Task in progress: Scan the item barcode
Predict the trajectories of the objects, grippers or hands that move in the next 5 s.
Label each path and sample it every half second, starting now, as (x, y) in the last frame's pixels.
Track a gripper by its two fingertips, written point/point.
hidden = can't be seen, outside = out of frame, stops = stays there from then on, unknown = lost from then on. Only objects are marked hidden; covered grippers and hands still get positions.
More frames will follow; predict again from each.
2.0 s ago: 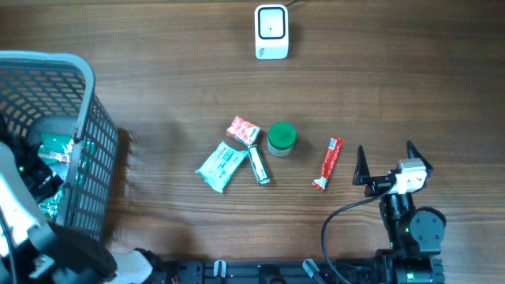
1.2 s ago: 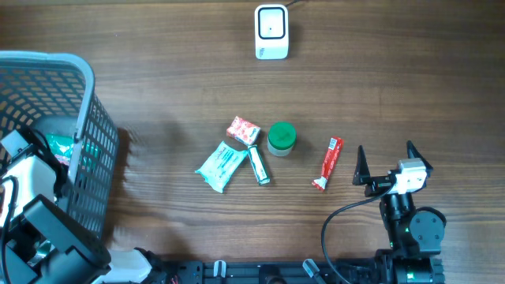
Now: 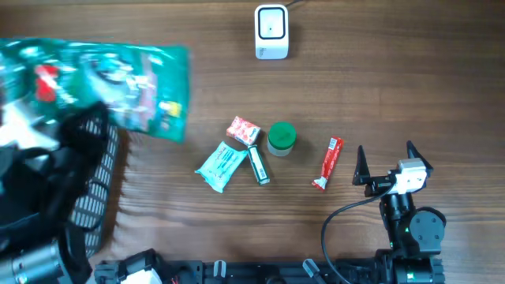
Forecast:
green 3M glove pack: (91, 87) (234, 128) (243, 138) (239, 133) (235, 129) stops
robot's left gripper: (104, 106)/(104, 106) (221, 137)/(221, 137) (233, 144)/(233, 144) (187, 38)/(230, 19) (22, 1)/outside (20, 47)/(100, 35) outside/(29, 207) outside (6, 240)/(81, 232) (92, 184)/(147, 186) (106, 182)/(158, 185)
robot's right gripper: (360, 147)/(405, 142) (360, 147)/(405, 142) (360, 147)/(405, 142) (360, 147)/(405, 142) (360, 147)/(405, 142) (360, 147)/(405, 142) (360, 147)/(405, 142) (357, 148)/(398, 143) (342, 156)/(358, 159) (332, 139)/(361, 151) (326, 153)/(349, 172)

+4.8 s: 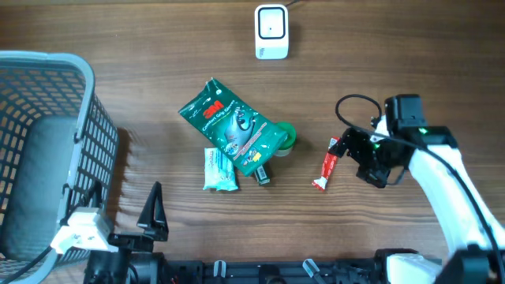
red stick sachet: (328, 163) (328, 163) (327, 164) (322, 166) (325, 149) (332, 142) (343, 60) (318, 19) (301, 34) (294, 37) (290, 38)
robot's left gripper: (104, 180)/(156, 183) (108, 184)/(159, 186) (111, 187)/(161, 189) (121, 202)/(168, 202) stops
robot's right gripper: (330, 152)/(355, 173) (326, 159)/(344, 176) (329, 159)/(333, 163) (325, 160)/(325, 160) (332, 144)/(332, 144) (330, 144)/(331, 143) (349, 69)/(349, 69) (303, 22)/(303, 22) (296, 29)/(297, 29) (283, 36)/(283, 36) (285, 35)/(286, 35)

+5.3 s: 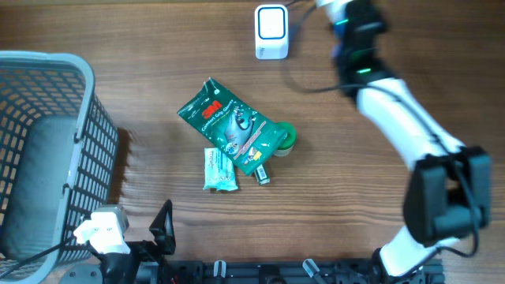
green 3M glove pack: (234, 127) (234, 127) (234, 127) (234, 127) (234, 127) (233, 127) (233, 126) (233, 126) (235, 122) (237, 119) (243, 120)
small jar with green lid: (282, 139) (282, 139) (282, 139) (282, 139) (282, 139) hidden (282, 139) (282, 139) (282, 139) (286, 138) (293, 137)
light teal wipes pack: (220, 169) (220, 169) (220, 169) (220, 169) (220, 169) (220, 169) (220, 169) (220, 171) (219, 180) (217, 187) (217, 188)
robot's right gripper: (384, 1)/(385, 1) outside (479, 49)/(503, 80) (268, 96)/(303, 100) (227, 146)/(258, 121) (221, 136)/(253, 112) (211, 147)/(237, 122) (214, 144)/(240, 118) (218, 152)/(242, 125) (231, 145)/(254, 119) (247, 140)/(248, 140)

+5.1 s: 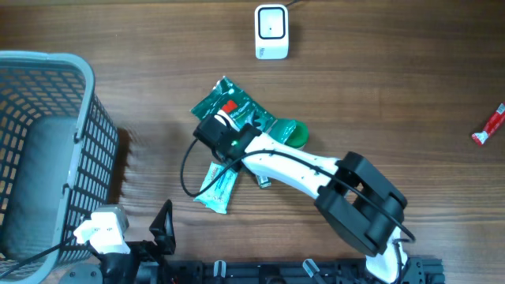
green 3M glove pack: (244, 120) (248, 97) (306, 105) (330, 107) (358, 106) (344, 55) hidden (298, 35) (381, 66) (466, 98) (472, 99)
robot's right gripper: (244, 143)/(245, 142) (261, 96)/(262, 96) (319, 89)/(319, 89) (339, 85)/(339, 86) (350, 96)/(351, 97) (363, 6)/(364, 7) outside outside (391, 17)/(391, 17) (448, 58)/(476, 84) (362, 85)/(374, 128)

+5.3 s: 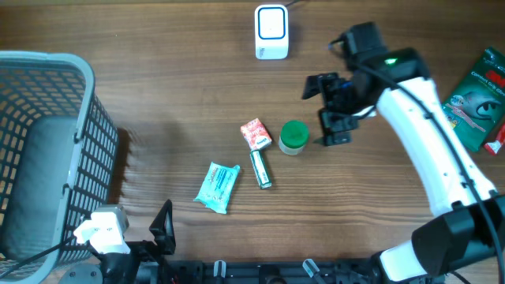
small jar with green lid: (294, 137) (295, 133) (297, 127) (302, 123) (306, 121) (306, 121) (306, 116) (318, 125) stops
robot's right gripper: (302, 100)/(313, 141) (289, 114)/(297, 148) (287, 127)/(305, 139) (291, 126)/(326, 116) (306, 92)/(325, 126) (313, 94)/(309, 129) (305, 104)/(317, 122) (306, 126)/(329, 117) (303, 107)/(340, 100) (309, 80)/(338, 109) (310, 95)/(328, 128)

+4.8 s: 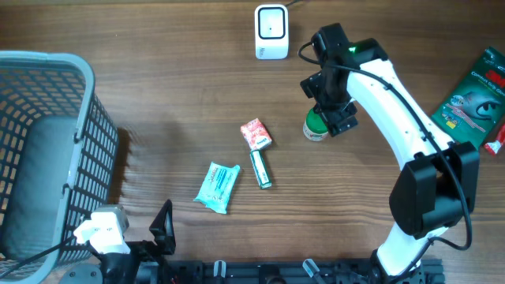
small jar with green lid: (317, 124) (317, 124) (317, 124) (308, 130) (283, 157) (275, 173) (256, 160) (257, 70) (290, 31) (357, 54) (424, 76)
robot's right gripper: (312, 98)/(331, 131) (308, 100)/(325, 133) (308, 114)/(324, 143) (299, 120)/(320, 133) (266, 151)/(283, 162) (262, 175)/(280, 188) (237, 158)/(254, 161) (250, 56)/(275, 54) (271, 15)/(295, 13) (332, 33)/(355, 37) (431, 68)/(447, 85)

